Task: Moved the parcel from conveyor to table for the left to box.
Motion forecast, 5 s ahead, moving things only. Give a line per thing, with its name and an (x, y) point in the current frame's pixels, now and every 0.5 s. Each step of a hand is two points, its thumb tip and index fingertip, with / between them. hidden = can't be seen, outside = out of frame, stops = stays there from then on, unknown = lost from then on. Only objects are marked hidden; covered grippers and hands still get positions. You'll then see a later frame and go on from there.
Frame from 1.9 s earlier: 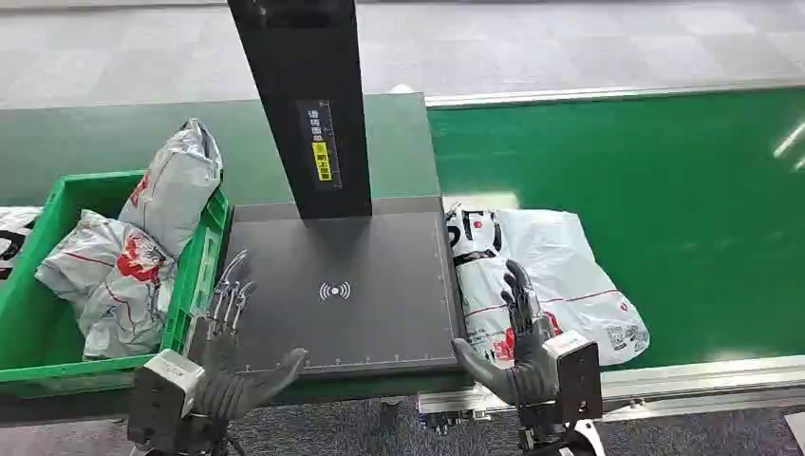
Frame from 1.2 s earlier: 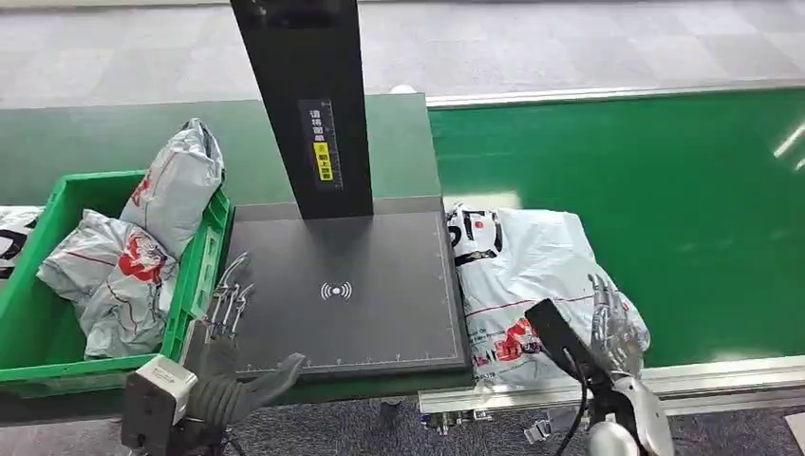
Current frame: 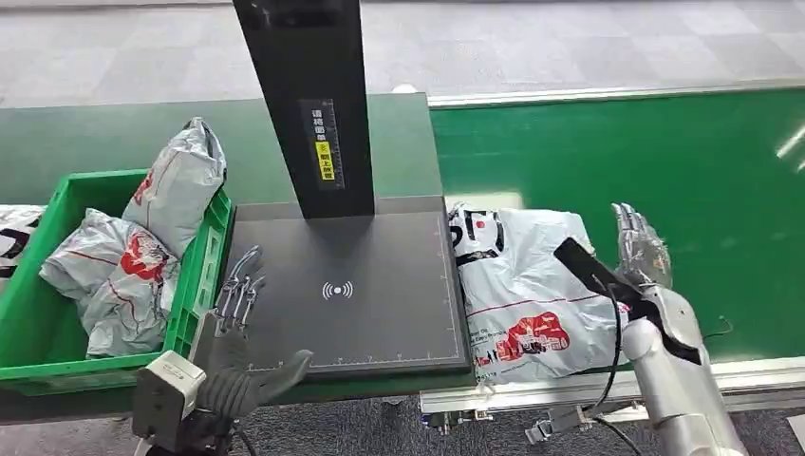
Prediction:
white plastic parcel with red and black print: (546, 292) (544, 294) (543, 296) (542, 299) (585, 289) (598, 252) (590, 198) (507, 221) (404, 263) (365, 282) (366, 283)
left robot hand: (309, 353)/(259, 247) (313, 349)/(267, 244) (317, 345)/(275, 242) (320, 349)/(278, 246) (315, 356)/(272, 251) (310, 356)/(262, 252) (304, 352)/(251, 251) (308, 348)/(255, 245) (313, 343)/(262, 238) (319, 336)/(270, 231) (357, 339)/(324, 225)
right robot hand: (581, 271)/(618, 204) (558, 298)/(580, 236) (534, 324)/(543, 268) (528, 327)/(527, 287) (568, 319)/(576, 282) (591, 289)/(609, 252) (604, 245)/(631, 205) (524, 247)/(541, 205) (422, 261)/(424, 218) (371, 272)/(377, 210) (392, 277)/(412, 184)

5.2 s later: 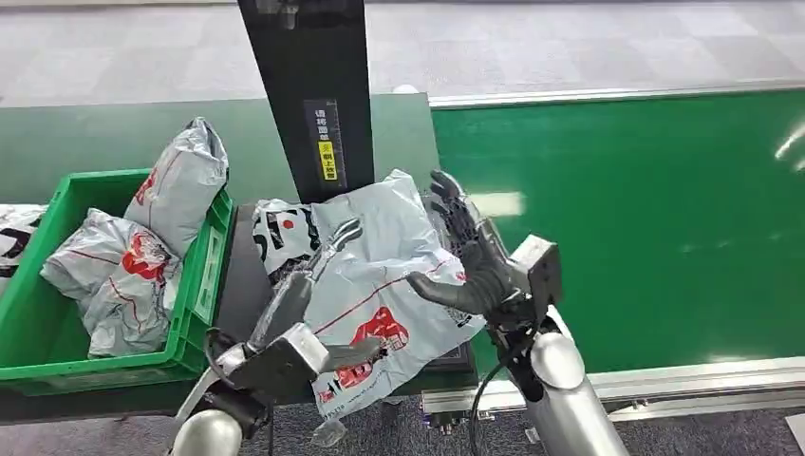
white plastic parcel with red and black print: (366, 283) (366, 283) (366, 283) (371, 286) (378, 289) (298, 266) (197, 235) (102, 202) (114, 160) (113, 147) (101, 159)
left robot hand: (381, 344)/(358, 223) (381, 336)/(366, 237) (381, 328)/(373, 250) (378, 321)/(377, 264) (373, 314)/(378, 277) (285, 311)/(277, 276) (175, 309)/(151, 272) (81, 254)/(54, 225) (99, 190)/(59, 168) (104, 171)/(49, 156) (94, 179)/(31, 156)
right robot hand: (410, 277)/(435, 173) (436, 313)/(477, 183) (462, 350)/(518, 193) (474, 362)/(536, 195) (475, 357)/(539, 192) (477, 354)/(543, 197) (479, 351)/(546, 203) (477, 352)/(543, 204) (473, 348)/(536, 198) (469, 341)/(531, 192) (467, 335)/(530, 188)

